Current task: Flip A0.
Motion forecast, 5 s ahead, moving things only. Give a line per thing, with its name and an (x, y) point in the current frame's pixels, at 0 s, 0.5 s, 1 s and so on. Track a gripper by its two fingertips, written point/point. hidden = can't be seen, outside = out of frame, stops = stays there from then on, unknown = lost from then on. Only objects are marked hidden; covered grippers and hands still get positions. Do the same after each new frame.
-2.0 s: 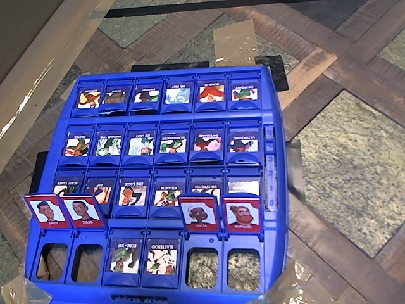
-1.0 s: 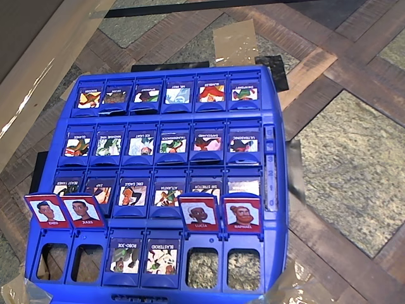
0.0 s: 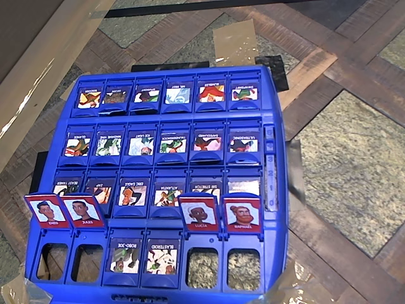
Enzo character flap: (49, 212) (49, 212) (49, 212) (49, 212) (49, 212) (49, 212) (49, 212) (49, 212) (44, 235) (49, 255) (49, 255)
red robot gripper: outside outside outside outside outside outside (61, 158)/(61, 152) (55, 170)/(55, 164) (50, 196)/(49, 190) (37, 164)/(36, 158) (42, 68)/(41, 61)

